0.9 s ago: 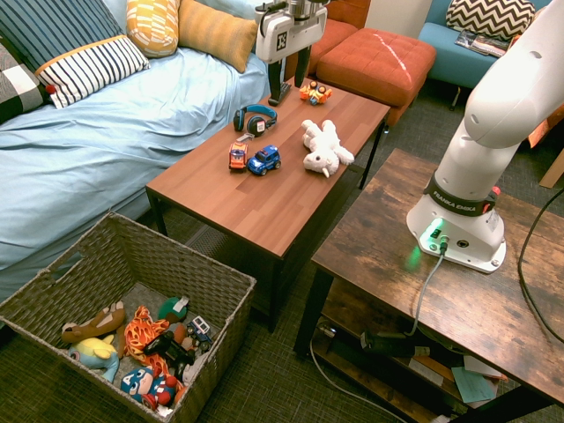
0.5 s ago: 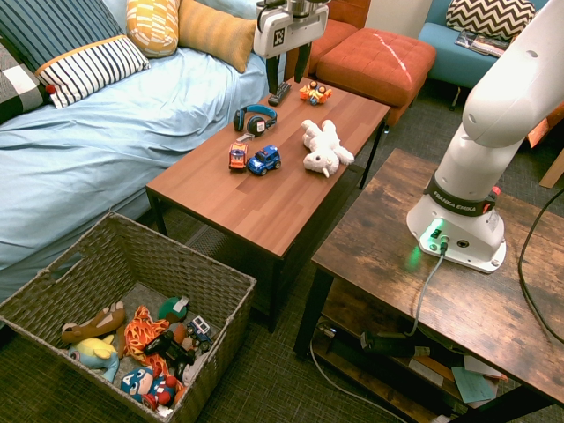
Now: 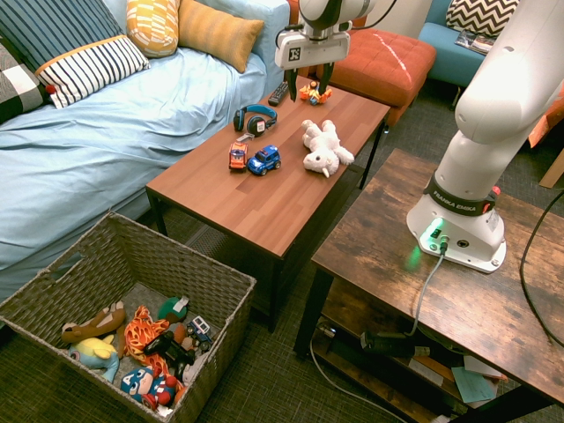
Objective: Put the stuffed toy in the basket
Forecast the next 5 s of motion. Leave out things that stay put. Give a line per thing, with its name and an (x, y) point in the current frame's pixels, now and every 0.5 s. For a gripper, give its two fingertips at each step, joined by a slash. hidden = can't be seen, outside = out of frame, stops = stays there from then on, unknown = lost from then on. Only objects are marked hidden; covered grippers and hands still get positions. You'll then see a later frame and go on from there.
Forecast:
white plush unicorn: (325, 148) (325, 148) (325, 148) (326, 149) (326, 150) (325, 146) (296, 120) (197, 126) (157, 200) (171, 251) (165, 262)
gripper: (318, 94)/(294, 100) (334, 125)/(310, 129) (339, 150)/(316, 154) (337, 153)/(314, 157) (329, 156)/(317, 157) (324, 153)/(321, 153) (293, 124)/(291, 124) (204, 116)/(201, 117) (154, 202)/(151, 204) (166, 249)/(164, 252) (158, 255)/(154, 260)

